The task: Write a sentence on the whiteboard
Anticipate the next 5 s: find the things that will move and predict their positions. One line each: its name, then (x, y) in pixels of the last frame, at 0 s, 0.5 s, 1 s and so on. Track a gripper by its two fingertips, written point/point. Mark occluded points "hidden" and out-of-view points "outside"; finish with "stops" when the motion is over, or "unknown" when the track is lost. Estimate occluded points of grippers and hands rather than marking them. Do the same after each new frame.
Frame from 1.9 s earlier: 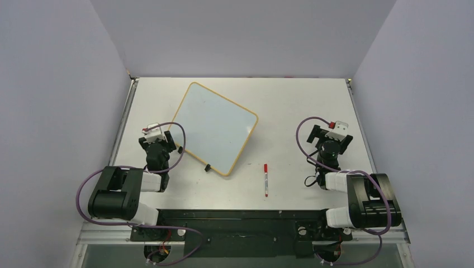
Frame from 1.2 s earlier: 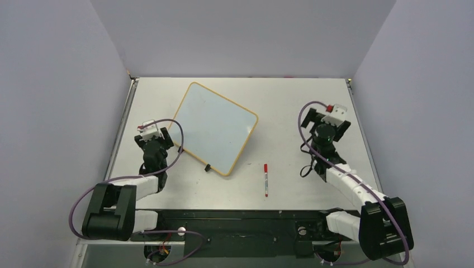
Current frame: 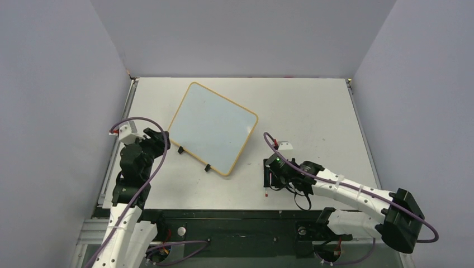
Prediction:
white marker pen: (266, 181) (266, 181) (268, 167) (270, 152) (259, 152) (251, 157) (250, 159) (250, 157) (245, 141) (245, 125) (244, 115)
red marker cap: hidden hidden hidden (267, 131) (253, 137) (242, 143) (241, 147) (241, 146) (235, 134) (228, 119) (225, 112)
robot's left gripper: (155, 138)/(166, 132) (161, 138)/(171, 134) (166, 136)/(175, 133) (194, 124)/(200, 125) (226, 129)/(230, 134) (237, 134)/(242, 138) (243, 138)/(246, 141) (245, 139)/(246, 140) (237, 126)/(238, 127) (230, 111)/(230, 112) (226, 103)/(225, 103)
robot's right gripper: (266, 181)/(280, 180) (261, 188)/(269, 187) (265, 184)/(266, 184) (272, 155)/(274, 155) (259, 162)/(260, 160) (252, 165)/(253, 163) (251, 165)/(252, 164) (248, 167)/(258, 157) (255, 150)/(270, 142) (257, 143)/(270, 138) (252, 138)/(262, 132)

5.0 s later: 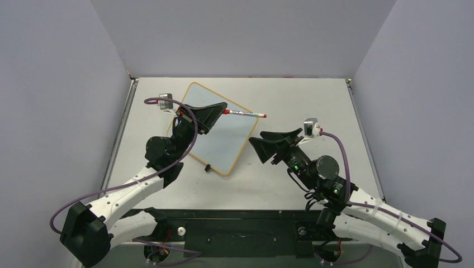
robot's left gripper: (225, 103)/(225, 103) (227, 103)/(226, 103) (227, 106)/(226, 106) (228, 107)/(227, 107) (228, 107)/(227, 107) (230, 107)/(230, 108) (234, 109)/(234, 110) (233, 111)/(233, 112) (231, 111)/(231, 112) stops
robot's right gripper: (251, 137)/(260, 132) (243, 123)/(251, 116) (234, 117)/(239, 112) (236, 110)/(237, 108) (234, 109)/(235, 108) (233, 110)/(234, 109) (236, 113)/(237, 111) (236, 116)/(237, 113) (235, 117)/(236, 115) (234, 114)/(235, 112) (231, 114)/(232, 113)

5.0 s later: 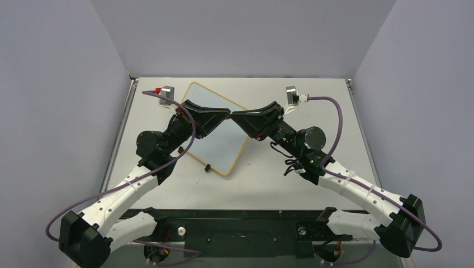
white marker pen: (247, 118) (247, 118) (251, 121) (281, 119) (302, 129) hidden (316, 137) (318, 138) (315, 138) hidden hidden
red marker cap: (227, 116) (226, 117) (226, 121) (227, 118) hidden hidden (260, 170) stops
robot's left gripper: (229, 110)/(229, 111) (228, 110)/(228, 111) (228, 116)/(228, 117) (229, 113)/(229, 114) (269, 157)/(271, 159) (266, 170)/(270, 174) (266, 154)/(275, 163) (230, 151)/(236, 154) (194, 167)/(203, 167) (193, 171)/(197, 170) (200, 165)/(202, 164)
robot's right gripper: (231, 115)/(232, 113) (231, 114)/(232, 113) (239, 118)/(239, 117) (270, 111)/(271, 111) (297, 121)/(299, 122) (307, 125)/(309, 126) (308, 127)/(311, 128) (312, 129)/(315, 130) (308, 129)/(311, 130) stops

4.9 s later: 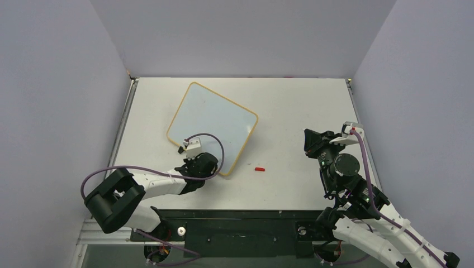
yellow-framed whiteboard: (212, 128) (215, 124) (218, 122) (220, 123) stops
robot's left gripper: (199, 166)/(202, 165) (217, 160)/(219, 159) (246, 154)/(248, 154) (258, 153)/(261, 153) (249, 144)/(260, 148) (189, 93)/(211, 94) (193, 89)/(204, 86) (201, 97)/(207, 94) (204, 101)/(208, 99) (204, 103)/(208, 101) (206, 100)/(210, 98)
robot's right gripper: (306, 129)/(309, 130) (306, 129)/(309, 130) (311, 131)/(313, 131) (314, 132)/(317, 132) (313, 131)/(316, 132) (304, 129)/(307, 130) (301, 129)/(304, 129) (291, 130)/(294, 130) (289, 130)/(292, 130) stops

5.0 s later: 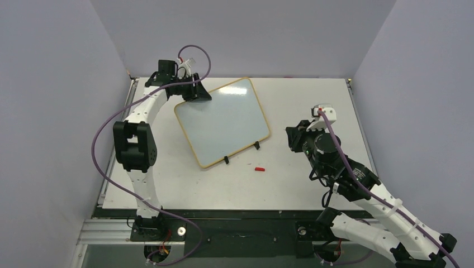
robot's left gripper: (206, 99)/(211, 98) (204, 96)/(211, 94) (204, 95)/(211, 94) (204, 95)/(212, 95) (205, 99)/(211, 99) (205, 101)/(211, 101) (212, 102)/(212, 102) stops
robot's right gripper: (287, 128)/(290, 127) (268, 126)/(271, 126) (270, 125)/(273, 124) (274, 125)/(276, 125) (271, 126)/(273, 126) (270, 127)/(273, 127) (269, 127)/(272, 127) (240, 126)/(243, 125) (210, 132)/(212, 131) (200, 121)/(201, 120) (200, 113)/(201, 112)

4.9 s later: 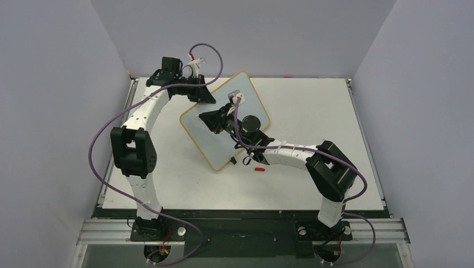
white marker pen: (212, 115) (211, 115) (212, 117) (215, 122) (218, 118) (218, 112) (221, 116) (223, 122) (216, 127) (218, 119) hidden
robot's right gripper: (200, 115)/(201, 114) (199, 115)/(201, 114) (202, 116)/(204, 115) (205, 121)/(207, 121) (211, 116)/(213, 116) (208, 109)/(210, 108) (211, 114)/(213, 113) (214, 122)/(216, 121) (206, 128)/(208, 127) (206, 115)/(208, 114) (220, 115)/(223, 114)

